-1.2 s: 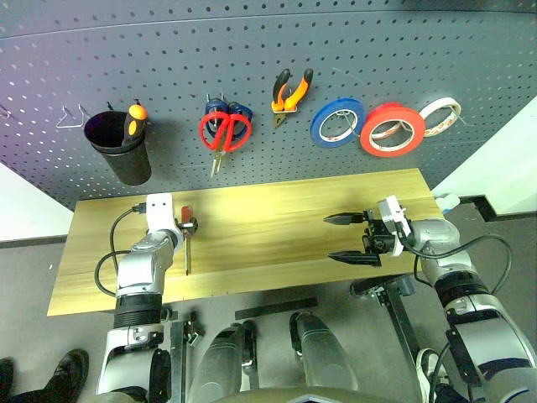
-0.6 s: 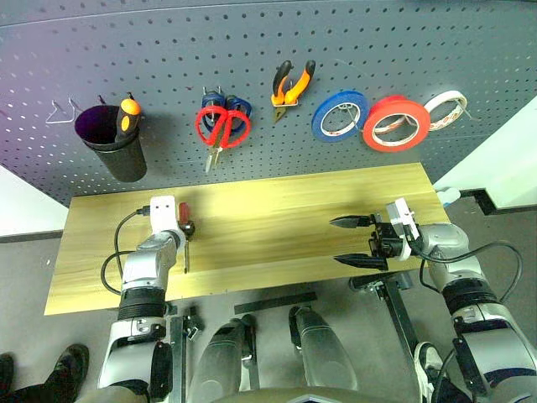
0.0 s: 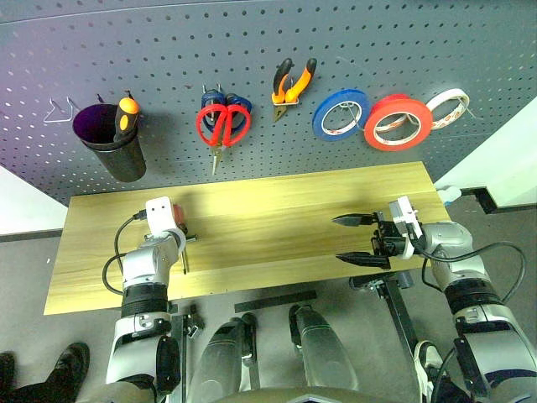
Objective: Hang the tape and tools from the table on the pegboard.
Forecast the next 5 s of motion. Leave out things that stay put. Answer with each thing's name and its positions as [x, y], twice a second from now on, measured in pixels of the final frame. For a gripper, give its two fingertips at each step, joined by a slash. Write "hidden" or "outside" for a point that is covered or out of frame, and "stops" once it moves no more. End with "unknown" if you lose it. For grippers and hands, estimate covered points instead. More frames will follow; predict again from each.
red-handled screwdriver: [181, 235] [186, 247] [174, 226] [174, 201] [153, 150] [131, 99] [118, 81] [124, 87] [135, 101] [128, 116] [130, 132]
left gripper: [177, 231]/[185, 229] [183, 242]/[191, 242] [173, 217]/[183, 221] [173, 190]/[187, 197] [149, 134]/[167, 142] [125, 78]/[147, 88] [113, 58]/[135, 67] [117, 65]/[138, 73] [127, 84]/[146, 91] [118, 103]/[138, 107] [98, 99]/[134, 104]
right gripper: [331, 220]/[336, 256] [329, 212]/[332, 246] [333, 202]/[334, 235] [338, 188]/[340, 221] [342, 182]/[345, 212] [347, 176]/[350, 203] [351, 172]/[357, 198] [356, 170]/[364, 196] stops

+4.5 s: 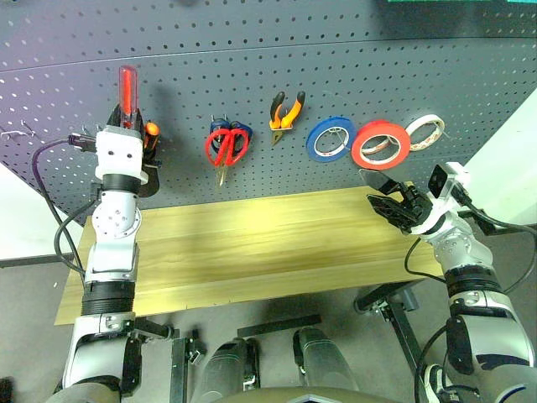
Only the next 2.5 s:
red-handled screwdriver: [128, 116] [130, 132] [132, 148] [137, 159] hidden [138, 160]
left gripper: [118, 103]/[138, 107] [98, 99]/[134, 104] [77, 96]/[131, 100] [93, 70]/[156, 82] [173, 107]/[224, 125] [230, 172]/[268, 190]
right gripper: [358, 170]/[367, 196] [359, 168]/[366, 194] [359, 167]/[365, 192] [358, 164]/[364, 190] [354, 166]/[359, 192] [349, 169]/[354, 196]

